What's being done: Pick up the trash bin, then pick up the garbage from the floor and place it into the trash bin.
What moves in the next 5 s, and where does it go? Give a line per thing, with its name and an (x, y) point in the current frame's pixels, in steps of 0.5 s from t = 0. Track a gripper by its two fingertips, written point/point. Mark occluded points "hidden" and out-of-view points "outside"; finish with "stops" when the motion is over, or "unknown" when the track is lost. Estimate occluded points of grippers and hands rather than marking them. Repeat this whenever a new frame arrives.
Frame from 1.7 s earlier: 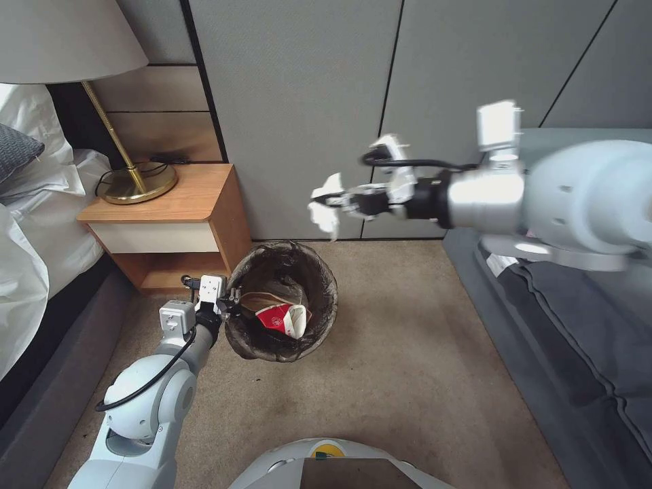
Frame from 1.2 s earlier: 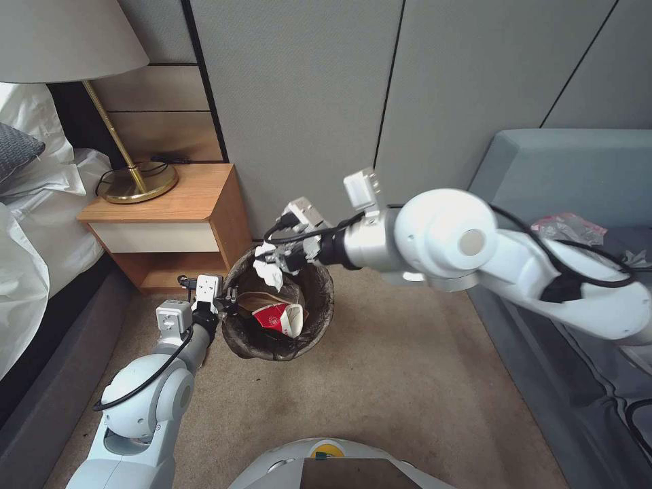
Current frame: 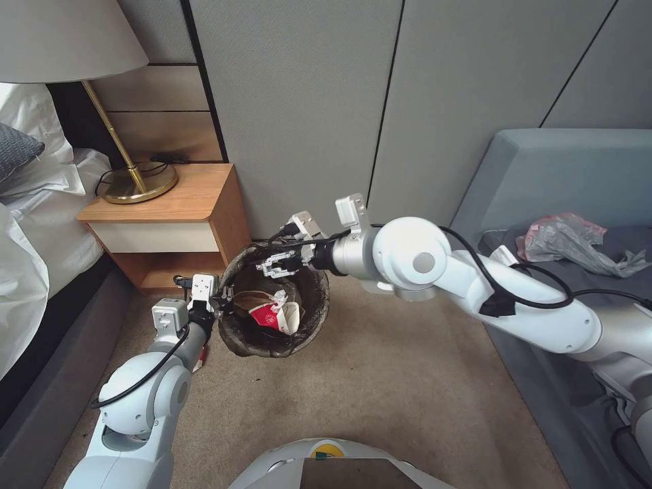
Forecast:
small red candy wrapper: hidden hidden hidden hidden hidden hidden hidden (356, 324) (378, 330) (391, 333) (391, 333)
crushed red and white paper cup: (198, 357) (198, 357) (198, 357) (198, 357) (203, 354) (214, 348) hidden hidden hidden hidden hidden
robot's right gripper: (284, 250)/(255, 264) (371, 131)/(329, 137) (564, 178)/(500, 183) (501, 251)/(451, 249) (482, 260)/(435, 258) (473, 263)/(427, 262) (468, 265)/(423, 264) (467, 266)/(422, 264) (466, 266)/(422, 265) (453, 268)/(411, 268) (416, 281)/(386, 284)

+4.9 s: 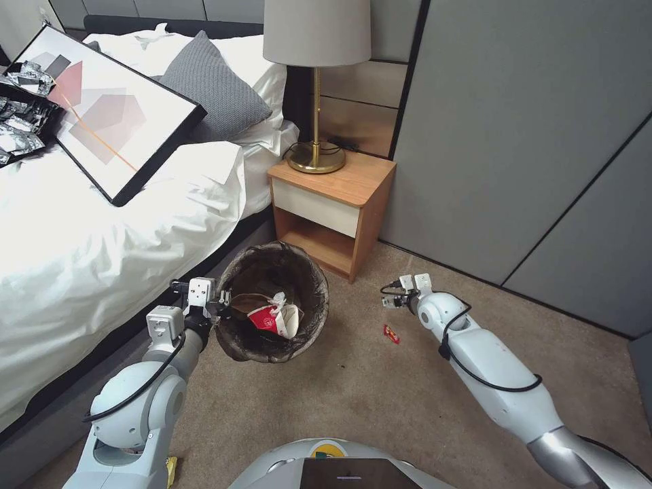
robot's right gripper: (422, 265)/(390, 268) (391, 320)/(365, 324) (402, 339)/(375, 343) (407, 338)/(379, 342) (408, 340)/(381, 344) (409, 342)/(381, 346) (410, 338)/(392, 341) (404, 338)/(402, 338) (405, 336)/(405, 336) (417, 339)/(404, 341) (431, 326)/(404, 335)

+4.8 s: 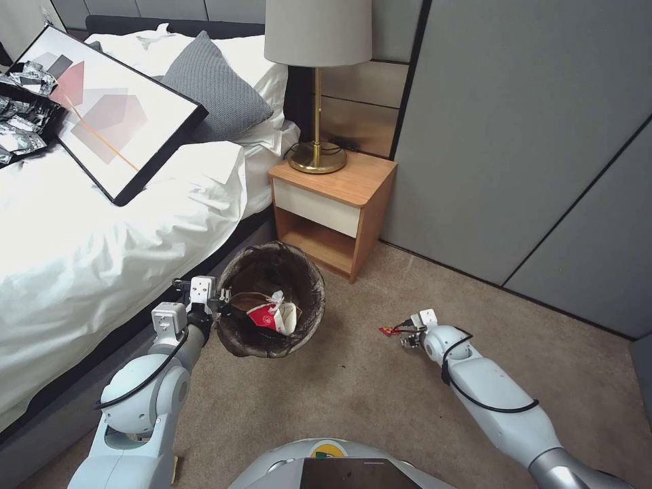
robot's right gripper: (427, 333)/(404, 337) (423, 318)/(397, 330) (409, 322)/(385, 337) (410, 323)/(386, 336) (412, 318)/(387, 330) (406, 320)/(381, 331) (406, 324)/(381, 334) (403, 323)/(380, 332) (396, 329)/(383, 335) (394, 336)/(389, 338) (396, 335)/(396, 335)

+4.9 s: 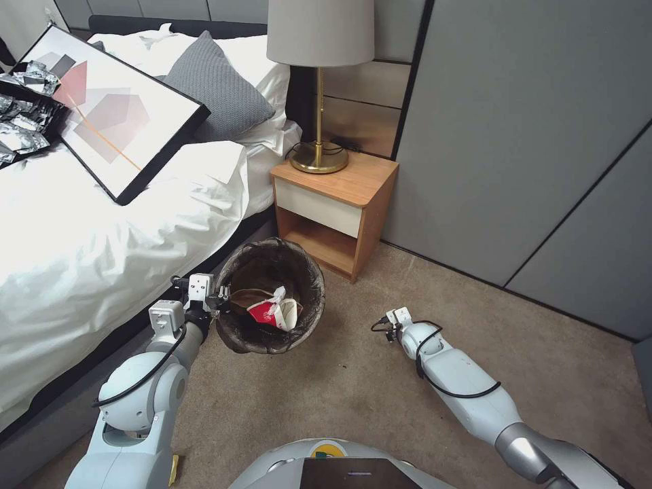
small red candy wrapper: hidden hidden hidden hidden (262, 209) (266, 237) (271, 265) (277, 300) (281, 329) (284, 330) (287, 332)
robot's right gripper: (395, 336)/(395, 336) (406, 327)/(406, 327) (401, 245)/(401, 245) (345, 168)/(345, 168) (262, 177)/(262, 177) (242, 242)/(242, 242) (255, 260)/(254, 260) (268, 250)/(254, 257) (281, 232)/(250, 244) (430, 150)/(388, 158) (457, 240)/(415, 242)

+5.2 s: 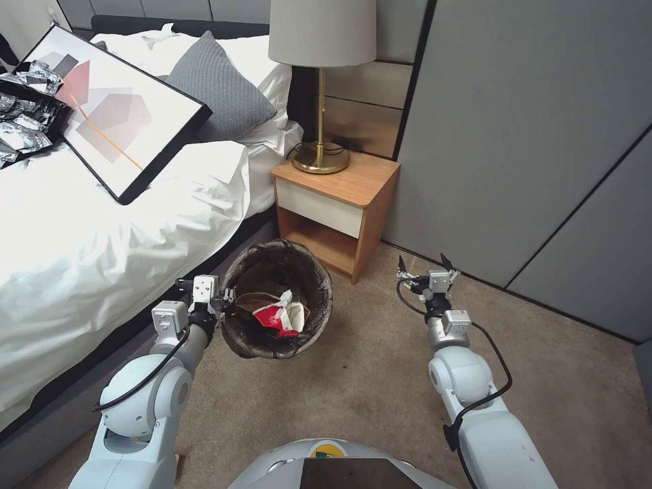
crushed red and white paper cup: hidden hidden (331, 316) (344, 318) (358, 320) (368, 322) (373, 323) (375, 324) (375, 324) (375, 324) (372, 315)
robot's right gripper: (451, 248)/(410, 248) (431, 257)/(392, 259) (434, 258)/(395, 257) (432, 261)/(393, 261) (430, 262)/(392, 262) (428, 266)/(390, 266) (402, 281)/(372, 291) (386, 296)/(361, 309) (381, 307)/(359, 323) (386, 319)/(367, 334) (384, 323)/(376, 330)

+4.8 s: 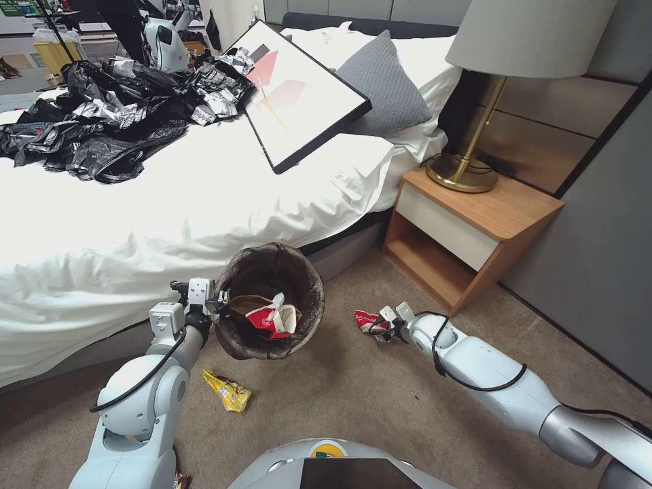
crushed red and white paper cup: (375, 324) (366, 301) (353, 273) (321, 235) (295, 253) (286, 263) (294, 286) (299, 302) stops
robot's right gripper: (386, 321)/(373, 331) (382, 324)/(380, 325) (363, 270)/(361, 271) (330, 239)/(328, 240) (302, 260)/(300, 262) (299, 269)/(297, 271) (304, 270)/(292, 280) (310, 263)/(283, 287) (364, 205)/(329, 225) (469, 191)/(419, 202) (490, 222)/(437, 225)

